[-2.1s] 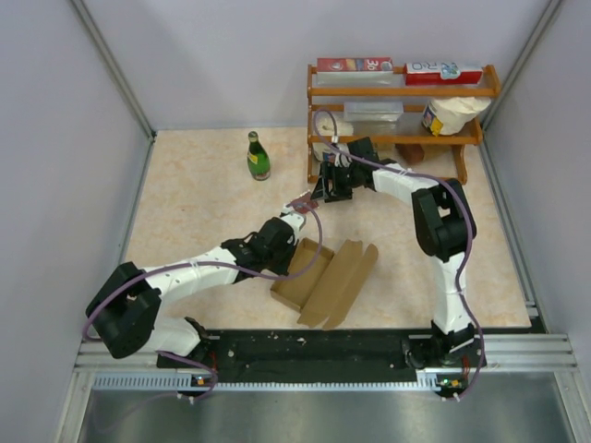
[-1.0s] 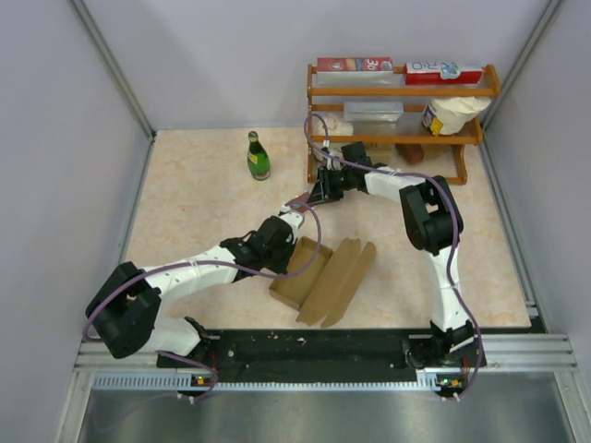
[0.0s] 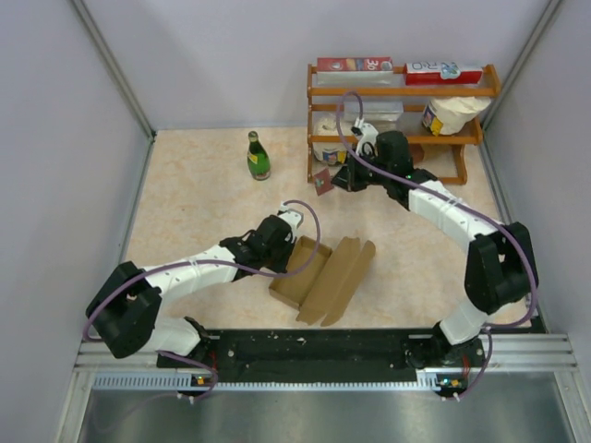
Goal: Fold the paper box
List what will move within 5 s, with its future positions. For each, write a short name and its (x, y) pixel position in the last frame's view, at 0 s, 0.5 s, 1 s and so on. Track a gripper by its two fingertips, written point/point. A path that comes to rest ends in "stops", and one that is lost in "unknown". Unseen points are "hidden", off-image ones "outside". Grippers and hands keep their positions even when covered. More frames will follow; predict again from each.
brown cardboard box: (322, 279) (324, 276) (327, 273) (330, 270) (331, 269) (333, 268) (334, 267) (334, 265) (331, 265) (337, 256) (348, 240)
small red packet: (322, 182) (321, 242) (305, 273) (308, 269) (309, 269) (311, 269) (312, 269) (313, 269) (308, 268) (320, 265) (335, 263)
robot's left gripper: (286, 262)/(286, 262) (289, 260)/(289, 260) (291, 259)/(291, 259) (294, 256)/(294, 256) (296, 254)/(296, 254) (298, 254)/(298, 254) (300, 256)/(300, 256) (303, 258)/(303, 258) (294, 254)/(311, 262) (287, 234)/(313, 244) (281, 212)/(285, 214)
robot's right gripper: (330, 182)/(330, 182) (329, 239)/(331, 238) (350, 233)/(363, 230) (373, 256)/(389, 264) (359, 267)/(372, 277) (357, 268)/(362, 272) (359, 269)/(359, 269) (356, 266)/(356, 266) (355, 264)/(355, 264) (361, 253)/(361, 253) (368, 235)/(368, 235)

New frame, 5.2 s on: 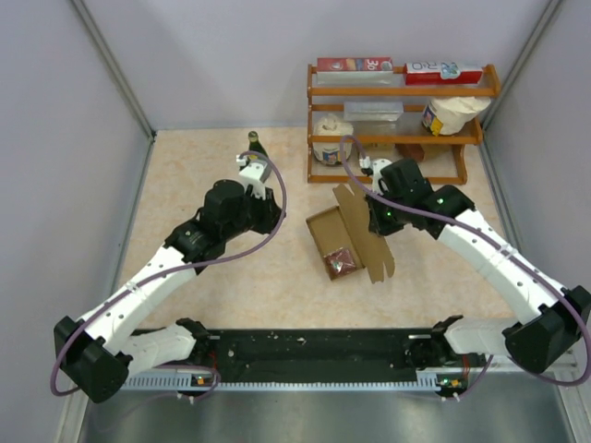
brown cardboard box: (352, 234) (354, 241) (356, 247) (352, 251) (351, 258) stops
small red packet: (340, 262) (350, 268) (359, 272) (356, 274) (358, 283) (356, 282) (357, 283) stops
robot's left gripper: (279, 212)/(284, 213) (278, 207)/(287, 210) (284, 213)/(301, 224) (297, 223)/(309, 240) (305, 226)/(317, 245) (313, 232)/(319, 244) (318, 235)/(320, 239) (322, 236)/(322, 238) (320, 237)/(321, 240) stops
robot's right gripper: (371, 228)/(371, 228) (374, 230)/(374, 230) (371, 229)/(371, 229) (360, 234)/(360, 234) (360, 238)/(360, 238) stops

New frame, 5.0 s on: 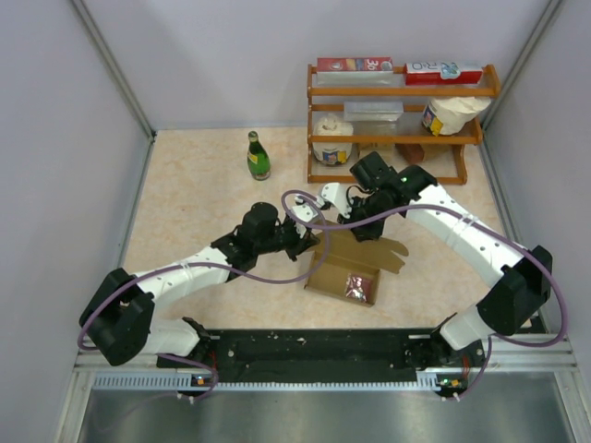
brown cardboard box: (349, 262) (346, 256) (342, 254) (342, 254) (342, 254) (342, 254) (343, 253) (343, 244) (343, 236) (343, 233) (343, 240)
small red packet: (358, 288) (354, 282) (351, 281) (351, 281) (350, 282) (351, 282) (351, 281) (353, 272) (355, 264) (358, 258) (358, 265)
robot's left gripper: (319, 241)/(319, 241) (313, 236)/(313, 236) (310, 234)/(310, 234) (310, 234)/(310, 234) (310, 233)/(310, 233) (310, 234)/(310, 234) (313, 231)/(313, 231) (315, 226)/(315, 226) (312, 220)/(312, 220) (311, 216)/(311, 216) (312, 224)/(312, 224)
robot's right gripper: (358, 240)/(358, 239) (361, 211)/(371, 200) (387, 226)/(409, 220) (379, 242)/(399, 240) (380, 248)/(392, 247) (379, 250)/(390, 248) (381, 248)/(384, 248) (381, 238)/(382, 238) (376, 226)/(378, 226) (373, 217)/(375, 217) (375, 227)/(377, 227)

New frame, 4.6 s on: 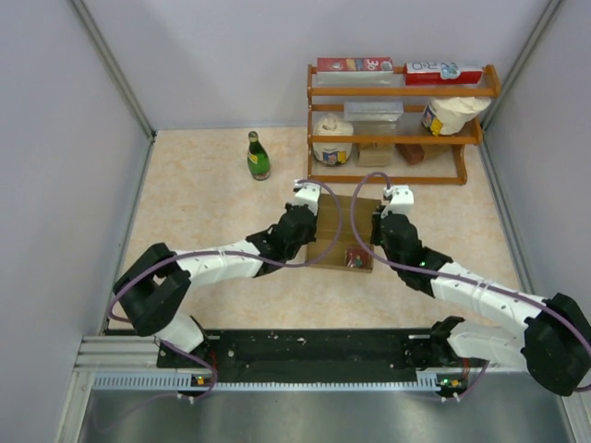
brown cardboard box: (343, 233) (343, 242) (341, 248) (339, 255) (337, 259) (337, 264) stops
small red packet: (358, 258) (358, 267) (358, 267) (357, 268) (355, 267) (353, 269) (351, 272) (347, 271) stops
robot's left gripper: (311, 218)/(311, 218) (313, 225)/(313, 225) (311, 230)/(311, 230) (308, 240)/(309, 240) (303, 249)/(304, 250) (303, 253)/(303, 253) (302, 255)/(302, 255) (302, 255)/(302, 255) (302, 257)/(303, 257) (296, 259)/(309, 262) (293, 257)/(321, 268)
robot's right gripper: (373, 218)/(375, 218) (375, 229)/(377, 229) (374, 236)/(376, 236) (371, 243)/(373, 243) (366, 252)/(369, 253) (368, 260)/(381, 261) (376, 265)/(388, 264) (385, 237)/(395, 236) (351, 230)/(362, 229) (332, 240)/(343, 239) (332, 249)/(342, 248)

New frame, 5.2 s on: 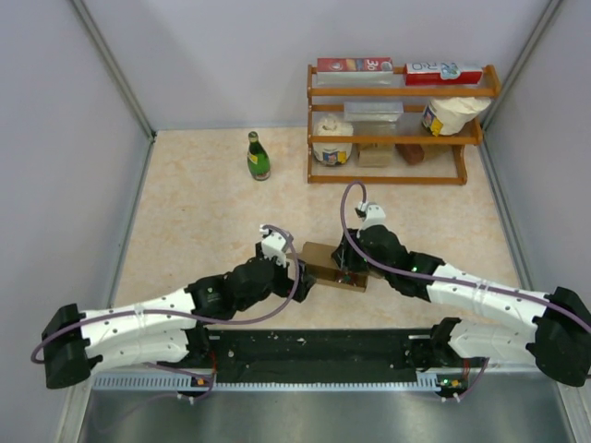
robot's left gripper: (289, 266)/(314, 278) (277, 254)/(301, 266) (279, 244)/(309, 256) (271, 231)/(299, 237) (287, 251)/(311, 263) (285, 257)/(309, 268) (285, 258)/(309, 268) (289, 258)/(312, 270) (287, 269)/(309, 282) (291, 277)/(309, 289) (293, 283)/(310, 294)
robot's right gripper: (333, 253)/(343, 252) (334, 262)/(344, 260) (337, 269)/(347, 267) (353, 253)/(368, 250) (362, 269)/(390, 267) (374, 270)/(405, 272) (364, 253)/(399, 252) (359, 261)/(387, 261) (346, 291)/(371, 291) (353, 290)/(374, 294) (353, 292)/(372, 296)

